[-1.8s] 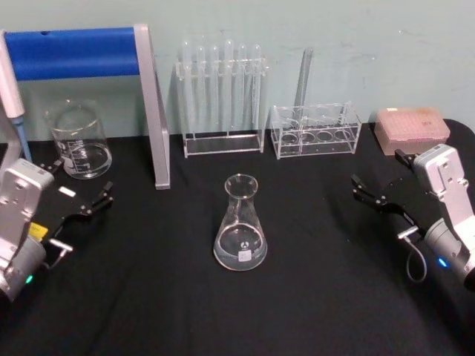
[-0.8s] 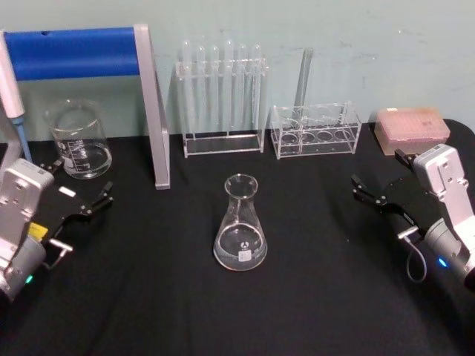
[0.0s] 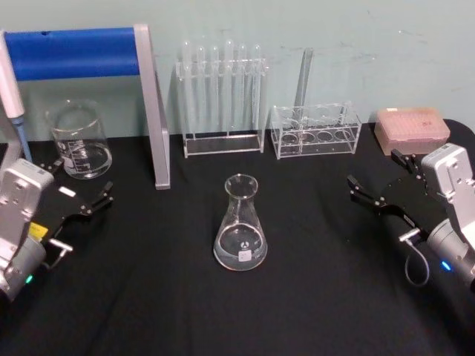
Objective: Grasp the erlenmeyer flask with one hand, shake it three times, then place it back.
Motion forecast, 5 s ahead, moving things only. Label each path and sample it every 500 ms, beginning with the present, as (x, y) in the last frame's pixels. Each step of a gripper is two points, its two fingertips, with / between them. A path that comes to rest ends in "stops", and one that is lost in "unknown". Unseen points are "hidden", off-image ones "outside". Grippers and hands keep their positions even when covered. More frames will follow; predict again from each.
glass erlenmeyer flask: (240, 225) (240, 225) (240, 225) (240, 225) (240, 225) (240, 225) (240, 225) (240, 225) (240, 225) (242, 224) (246, 213)
robot's right gripper: (353, 178)/(395, 153) (343, 188)/(384, 162) (315, 210)/(351, 182) (285, 227)/(317, 195) (258, 227)/(288, 194) (240, 217)/(270, 185) (228, 211)/(258, 179) (226, 208)/(257, 177) (229, 205)/(254, 180) (235, 199)/(249, 185) (238, 192)/(252, 178)

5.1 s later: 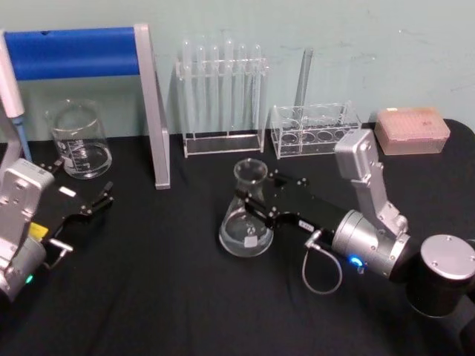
glass erlenmeyer flask: (247, 211) (259, 177) (261, 173) (254, 179) (225, 201) (202, 221) (214, 211) (268, 173) (319, 149) (294, 158) (254, 179)
robot's right gripper: (242, 184)/(257, 171) (257, 147)/(274, 134) (259, 143)/(276, 130) (255, 148)/(272, 135) (215, 176)/(231, 159) (190, 197)/(205, 179) (204, 186)/(220, 169) (264, 144)/(281, 131) (324, 119)/(342, 108) (306, 127)/(324, 117) (241, 153)/(258, 139)

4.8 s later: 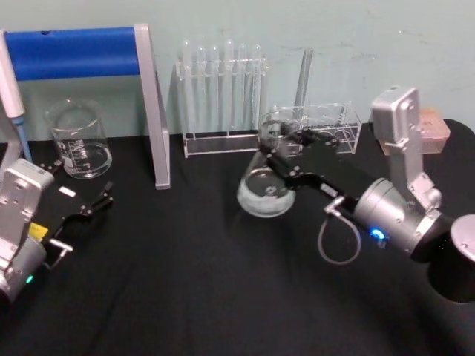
glass erlenmeyer flask: (269, 168) (231, 197) (214, 210) (230, 197) (284, 159) (320, 141) (298, 154) (243, 185) (215, 208) (225, 204) (266, 175)
robot's right gripper: (264, 141)/(282, 129) (214, 175)/(230, 158) (195, 194)/(211, 175) (221, 169)/(237, 153) (284, 128)/(302, 116) (328, 110)/(347, 100) (296, 124)/(314, 113) (232, 160)/(249, 145) (204, 185)/(219, 167) (208, 184)/(224, 166) (260, 144)/(276, 131)

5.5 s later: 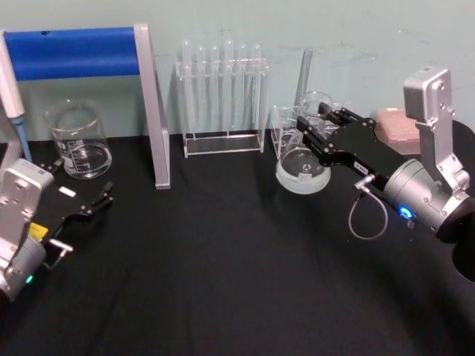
glass erlenmeyer flask: (307, 147) (287, 159) (267, 170) (256, 187) (253, 202) (255, 212) (255, 218) (255, 223) stops
robot's right gripper: (304, 119)/(322, 108) (293, 125)/(311, 114) (262, 143)/(279, 130) (251, 158)/(267, 144) (247, 179)/(263, 165) (248, 187)/(264, 174) (247, 194)/(263, 181) (247, 198)/(262, 185) (247, 199)/(262, 186) (241, 203)/(267, 182) (238, 208)/(272, 179)

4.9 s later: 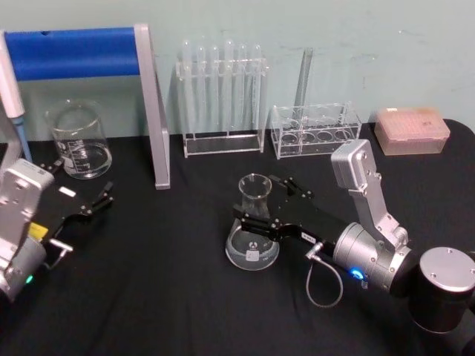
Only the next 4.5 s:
robot's right gripper: (238, 208)/(272, 179) (248, 214)/(280, 184) (275, 234)/(304, 199) (318, 183)/(355, 158) (340, 153)/(384, 140) (334, 160)/(378, 142) stops

